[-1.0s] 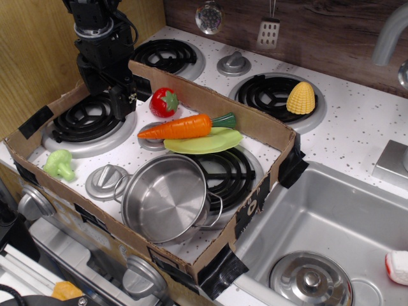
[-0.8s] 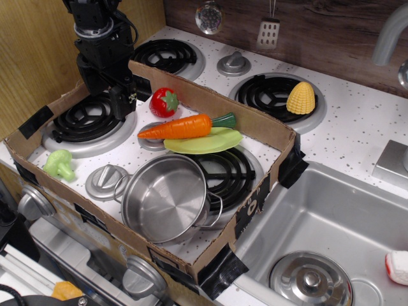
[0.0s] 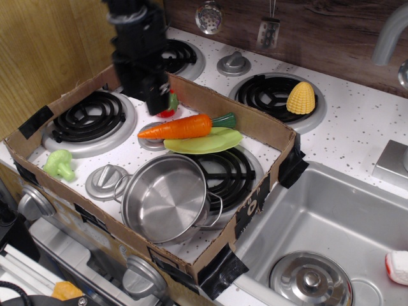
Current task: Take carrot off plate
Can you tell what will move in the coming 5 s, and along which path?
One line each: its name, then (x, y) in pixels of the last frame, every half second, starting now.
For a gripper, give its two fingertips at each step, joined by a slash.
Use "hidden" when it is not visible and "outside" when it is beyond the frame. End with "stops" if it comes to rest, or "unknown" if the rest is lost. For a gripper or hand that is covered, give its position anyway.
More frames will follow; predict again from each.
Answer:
orange toy carrot: (187, 127) (187, 127) (187, 127) (185, 128) (181, 130) (167, 115) (138, 95) (105, 104) (85, 100) (87, 108) (84, 108)
black robot gripper: (159, 113)/(131, 92) (175, 116)/(149, 98) (198, 131)/(173, 115) (201, 136)/(180, 121) (198, 142)/(180, 128) (185, 127)/(165, 111) (158, 109)/(135, 91) (123, 118)/(102, 100) (106, 115)/(84, 98) (111, 119)/(87, 99) (113, 111)/(84, 82)

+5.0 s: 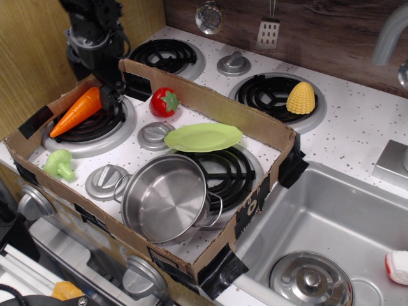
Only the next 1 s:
black robot gripper: (113, 111)/(84, 82) (117, 101)/(90, 72) (117, 101)/(91, 72)

